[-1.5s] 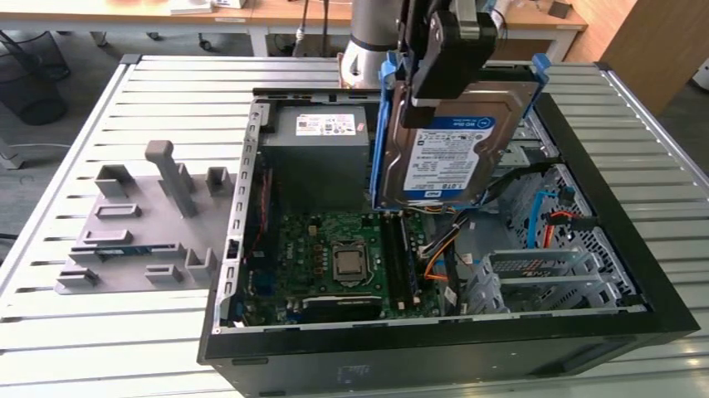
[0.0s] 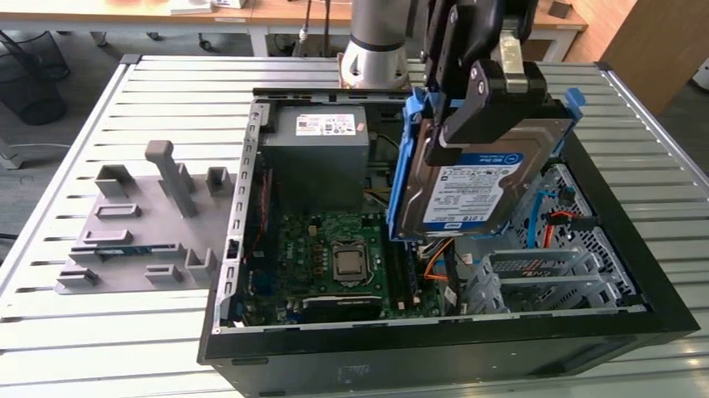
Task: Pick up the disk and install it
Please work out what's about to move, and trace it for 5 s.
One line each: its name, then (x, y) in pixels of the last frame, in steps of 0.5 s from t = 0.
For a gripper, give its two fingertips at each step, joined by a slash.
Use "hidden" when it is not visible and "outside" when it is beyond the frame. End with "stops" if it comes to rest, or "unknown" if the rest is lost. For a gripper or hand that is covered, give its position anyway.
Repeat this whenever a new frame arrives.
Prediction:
hard disk in blue caddy: (473, 170) (484, 176) (494, 182) (505, 189) (515, 194) (524, 198) (534, 201) (543, 205) (551, 206) (559, 207) (569, 208)
gripper: (431, 136)/(437, 163) (435, 149)/(442, 177) (443, 155)/(451, 183) (463, 158)/(471, 186) (473, 161)/(482, 189) (475, 169)/(485, 197) (486, 171)/(497, 199) (505, 172)/(516, 200) (519, 173)/(532, 200) (522, 173)/(534, 200) (531, 174)/(544, 201)

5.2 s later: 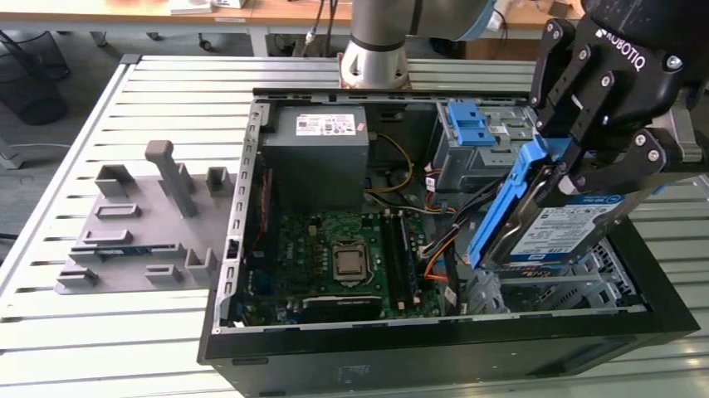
hard disk in blue caddy: (571, 208) (575, 210) (581, 212) (588, 214) (595, 216) (599, 217) (598, 219) (597, 221) (594, 223) (592, 225) (589, 227)
gripper: (532, 175)/(545, 202) (536, 177)/(549, 205) (545, 179)/(558, 206) (551, 181)/(565, 208) (556, 183)/(570, 210) (562, 184)/(576, 211) (561, 186)/(575, 213) (560, 188)/(574, 215) (558, 190)/(572, 216) (557, 192)/(570, 219) (554, 195)/(567, 222)

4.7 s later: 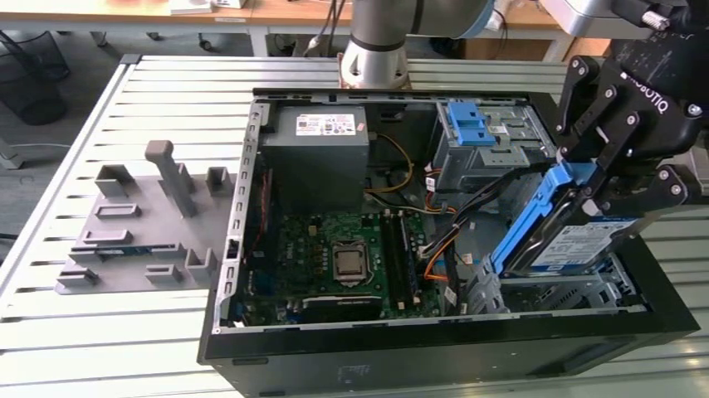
hard disk in blue caddy: (590, 226) (588, 228) (585, 230) (583, 232) (580, 234) (578, 235) (575, 237) (572, 240) (570, 242) stops
gripper: (556, 193)/(569, 220) (553, 197)/(566, 223) (551, 200)/(564, 226) (549, 202)/(561, 228) (547, 205)/(559, 231) (545, 207)/(557, 233) (543, 209)/(556, 235) (542, 212)/(553, 237) (540, 214)/(551, 240) (538, 216)/(549, 242) (536, 219)/(547, 244)

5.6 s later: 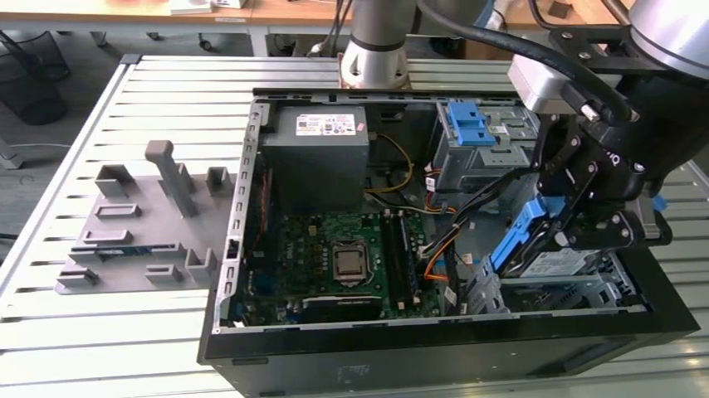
hard disk in blue caddy: (563, 248) (560, 249) (558, 251) (556, 253) (554, 255) (551, 257) (550, 258) (544, 265) (532, 280) stops
gripper: (534, 221)/(545, 247) (532, 224)/(543, 249) (530, 226)/(541, 251) (528, 229)/(539, 254) (526, 231)/(537, 256) (525, 234)/(535, 258) (523, 236)/(533, 260) (523, 236)/(533, 260) (523, 236)/(533, 261) (522, 233)/(534, 264) (524, 239)/(531, 258)

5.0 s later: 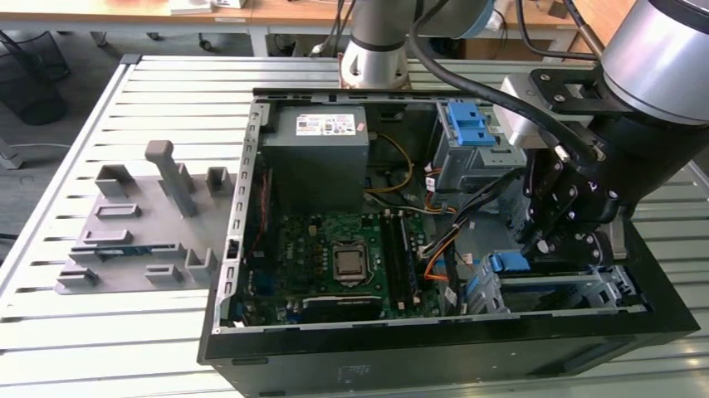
gripper: (524, 239)/(531, 258) (527, 248)/(528, 249) (527, 248)/(527, 249) (527, 248)/(527, 249) (527, 248)/(527, 249) (536, 248)/(536, 248) (556, 247)/(557, 247) (567, 246)/(568, 246) stops

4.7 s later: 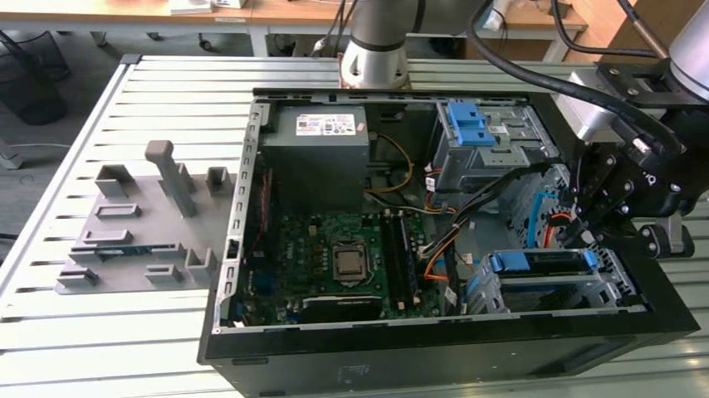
gripper: (570, 243)/(570, 244) (571, 243)/(572, 244) (577, 243)/(578, 243) (581, 239)/(582, 239) (579, 227)/(580, 228) (582, 217)/(588, 228) (578, 213)/(587, 231) (575, 216)/(585, 234) (574, 219)/(584, 236) (575, 225)/(578, 231) (571, 227)/(574, 233)

